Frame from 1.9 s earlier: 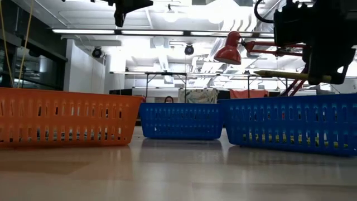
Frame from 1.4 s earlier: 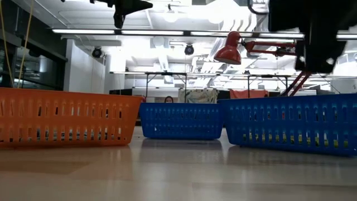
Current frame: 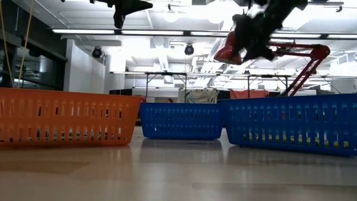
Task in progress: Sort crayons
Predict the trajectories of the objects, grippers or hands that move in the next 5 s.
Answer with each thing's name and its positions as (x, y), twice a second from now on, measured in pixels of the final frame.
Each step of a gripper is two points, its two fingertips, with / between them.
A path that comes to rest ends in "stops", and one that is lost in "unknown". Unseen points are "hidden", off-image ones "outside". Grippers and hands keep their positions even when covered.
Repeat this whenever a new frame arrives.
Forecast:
robot's right gripper: (230, 62)/(237, 68) (251, 121)/(258, 121) (249, 126)/(253, 126) (252, 131)/(254, 131) (246, 123)/(247, 123) (223, 64)/(223, 64) outside outside (276, 47)/(276, 47) (276, 68)/(276, 68) (258, 55)/(257, 57)

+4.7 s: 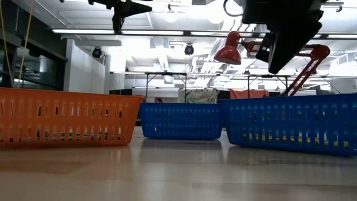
robot's left gripper: (152, 10)/(153, 2) (151, 11)/(152, 3) (151, 11)/(152, 3) (151, 11)/(152, 3) (151, 11)/(152, 3) (151, 13)/(152, 5) (150, 16)/(152, 9) (150, 16)/(152, 9) (142, 35)/(145, 30) (96, 76)/(101, 74) (91, 100)/(98, 99)
robot's right gripper: (275, 73)/(275, 73) (225, 30)/(225, 37) outside/(188, 7) (185, 3)/(190, 16) (212, 28)/(215, 36) (241, 25)/(241, 34) (238, 18)/(239, 32) (215, 11)/(218, 24) (209, 5)/(211, 19) (209, 5)/(211, 19) (209, 12)/(212, 26)

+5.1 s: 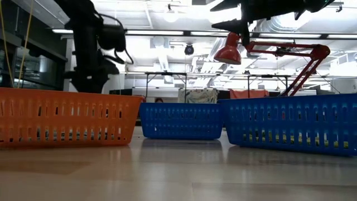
grey crayon: hidden hidden hidden hidden hidden hidden hidden hidden (167, 5) (173, 9) (187, 63)
robot's left gripper: (89, 104)/(96, 104) (86, 121)/(92, 122) (83, 124)/(89, 126) (86, 124)/(92, 126) (83, 131)/(88, 132) (86, 129)/(86, 129) (109, 104)/(109, 104) (165, 11)/(165, 11) (168, 4)/(168, 4) (175, 10)/(175, 10) (189, 62)/(189, 62)
robot's right gripper: (209, 12)/(212, 26) (209, 13)/(212, 27) (209, 13)/(212, 27) (210, 14)/(212, 27) (210, 17)/(213, 29) (210, 17)/(213, 29) (210, 17)/(213, 29) (209, 6)/(210, 20) (209, 2)/(210, 16) stops

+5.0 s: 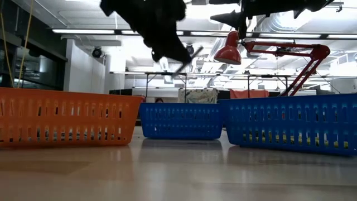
grey crayon: hidden hidden hidden hidden hidden hidden hidden hidden hidden (209, 43) (201, 11)
robot's left gripper: (189, 62)/(189, 62) (188, 86)/(189, 84) (177, 41)/(179, 35) (162, 2)/outside (162, 2)/outside (161, 2)/outside (161, 2)/outside (161, 3)/outside (161, 5)/outside (160, 10)/(162, 0) (160, 9)/outside
robot's right gripper: (209, 4)/(210, 17) (209, 4)/(210, 18) (209, 3)/(210, 17) (209, 3)/(210, 16) (209, 15)/(212, 29) (233, 102)/(238, 104) (233, 131)/(238, 130) (237, 134)/(238, 133) (227, 102)/(227, 102) (204, 32)/(204, 32) (198, 5)/(198, 5)

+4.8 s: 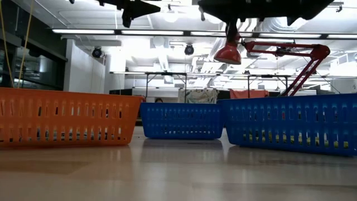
grey crayon: (201, 11) (201, 11) (201, 11) (191, 17) (183, 74) hidden hidden hidden hidden hidden hidden
robot's left gripper: (160, 9)/outside (160, 9)/outside (160, 9)/outside (160, 10)/(162, 0) (160, 11)/(161, 1) (160, 11)/(161, 1) (160, 11)/(161, 1) (160, 11)/(161, 1) (160, 11)/(161, 1) (160, 12)/(161, 2) (158, 18)/(160, 9)
robot's right gripper: (199, 8)/(199, 8) (198, 3)/(198, 3) (198, 7)/(198, 7) (192, 12)/(192, 12) (180, 77)/(180, 77) (182, 94)/(182, 95) (200, 65)/(198, 70) (215, 60)/(215, 67) outside/(203, 8) stops

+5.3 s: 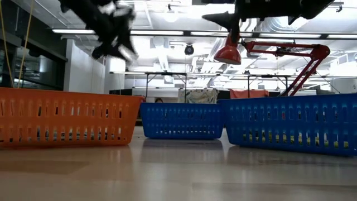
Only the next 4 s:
grey crayon: hidden hidden hidden hidden hidden (153, 39) (163, 54) (172, 69) (180, 84)
robot's left gripper: (131, 64)/(137, 59) (103, 115)/(110, 115) (106, 124)/(112, 125) (108, 127)/(111, 128) (127, 104)/(127, 104) (154, 1)/(154, 1) outside (174, 51)/(174, 51) (184, 89)/(184, 88)
robot's right gripper: (202, 2)/(202, 16) (202, 11)/(202, 24) (202, 12)/(203, 25) (202, 12)/(203, 25) (202, 12)/(203, 25) (202, 7)/(202, 20) (202, 4)/(202, 17) outside/(204, 8) outside/(206, 11)

